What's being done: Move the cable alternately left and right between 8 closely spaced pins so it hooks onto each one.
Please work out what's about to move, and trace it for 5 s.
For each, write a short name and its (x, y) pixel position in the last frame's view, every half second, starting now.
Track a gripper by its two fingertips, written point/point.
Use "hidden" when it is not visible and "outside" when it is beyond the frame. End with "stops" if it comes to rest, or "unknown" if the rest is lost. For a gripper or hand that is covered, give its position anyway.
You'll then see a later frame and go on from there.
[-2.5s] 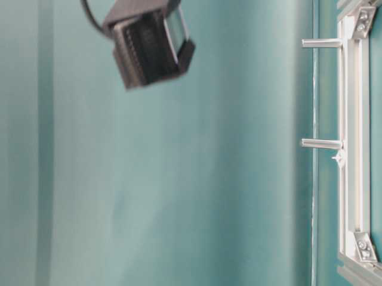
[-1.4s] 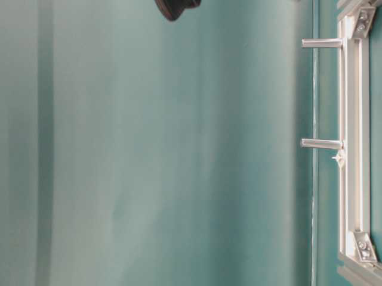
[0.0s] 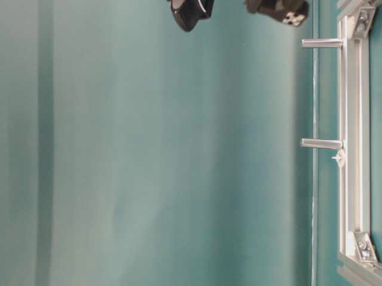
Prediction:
robot's right gripper: outside (365, 11)/outside (381, 90)/outside (374, 112)/(379, 95) outside outside outside outside outside outside outside

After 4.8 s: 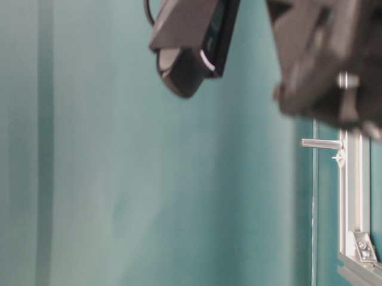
robot's right gripper: outside outside outside outside outside outside outside outside (369, 224)/(373, 206) (375, 277)/(381, 258) outside/(375, 273)

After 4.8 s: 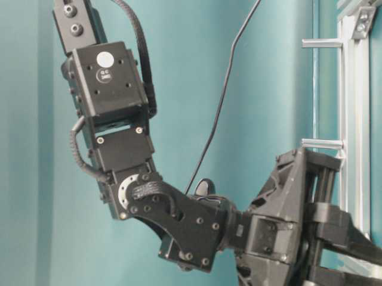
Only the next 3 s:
robot's right gripper: outside/(381, 274) outside outside outside outside outside outside

